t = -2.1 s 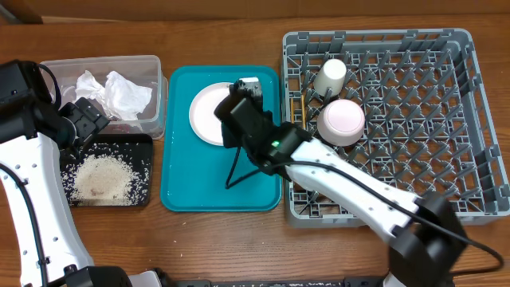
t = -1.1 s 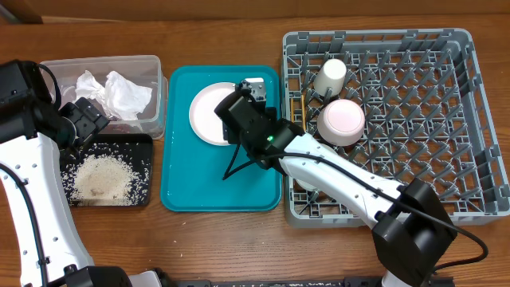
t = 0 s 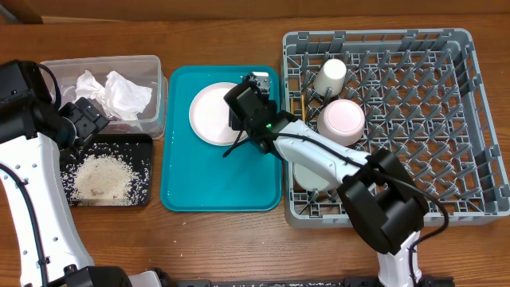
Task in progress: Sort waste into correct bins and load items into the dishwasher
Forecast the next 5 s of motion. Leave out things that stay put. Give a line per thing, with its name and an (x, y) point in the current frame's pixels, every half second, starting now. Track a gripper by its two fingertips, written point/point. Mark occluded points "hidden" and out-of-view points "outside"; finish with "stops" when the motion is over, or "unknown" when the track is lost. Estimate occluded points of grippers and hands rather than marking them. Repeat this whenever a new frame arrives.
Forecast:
pink plate: (222, 113) (222, 113) (222, 113) (224, 114) (233, 115) (230, 120) (214, 140) stops
robot's right gripper: (237, 107)/(260, 107) (237, 109)/(261, 109) (235, 107)/(259, 106) (237, 111)/(259, 110) (233, 115)/(252, 113) (211, 144)/(214, 143) (200, 158)/(207, 155) (234, 122)/(247, 118) (246, 126)/(259, 123) (244, 134)/(256, 130) (245, 134)/(255, 131)

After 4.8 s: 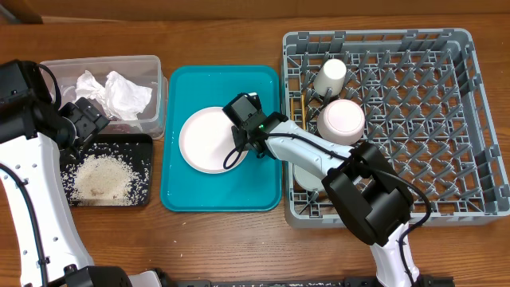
pink plate: (214, 140) (214, 140) (214, 140) (214, 140) (216, 138) (269, 107) (356, 59) (413, 56) (414, 66) (410, 73) (409, 76)
robot's right gripper: (245, 134)/(256, 132) (244, 135)/(256, 131) (245, 135)/(257, 132) (248, 136)/(254, 135) (247, 134)/(248, 134) (278, 98)/(278, 98) (377, 55)/(377, 55) (442, 58)/(443, 58) (433, 67)/(433, 67) (427, 71)/(428, 71) (434, 66)/(434, 66)

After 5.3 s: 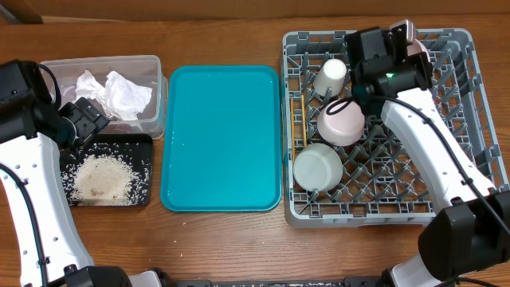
pink plate: (410, 77) (402, 92) (399, 100) stops
robot's right gripper: (429, 71)/(429, 71) (404, 81)/(420, 76) (338, 87)/(378, 75) (316, 96)/(355, 84) (315, 96)/(354, 84) (316, 94)/(356, 82) (342, 70)/(395, 62) (401, 110)/(467, 107) (410, 149)/(463, 154) (389, 153)/(418, 160) (379, 154)/(407, 159)

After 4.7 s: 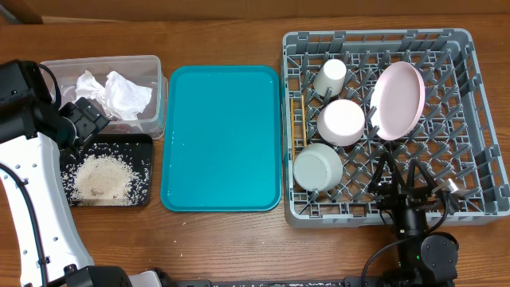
robot's left gripper: (64, 156)/(98, 123) (64, 156)/(98, 123) (64, 156)/(98, 123) (64, 156)/(98, 123) (64, 156)/(98, 123) (64, 156)/(98, 123) (60, 156)/(95, 121) (83, 149)/(130, 121) (80, 197)/(133, 177) (101, 186)/(146, 167) (133, 160)/(168, 147)
robot's right gripper: (385, 153)/(414, 159) (374, 156)/(406, 158) (358, 164)/(396, 161) stops

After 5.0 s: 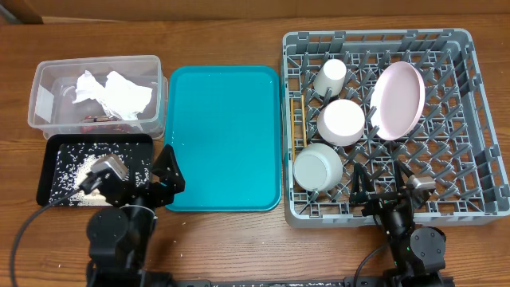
robot's left gripper: (133, 160)/(168, 147) (144, 166)/(175, 157) (137, 175)/(169, 164) (130, 172)/(171, 166) stops
robot's right gripper: (358, 164)/(396, 160) (358, 164)/(396, 160) (358, 164)/(396, 160) (358, 164)/(396, 160) (358, 164)/(396, 160) (358, 164)/(396, 160) (358, 164)/(396, 160) (361, 164)/(400, 160) (366, 162)/(408, 159) stops

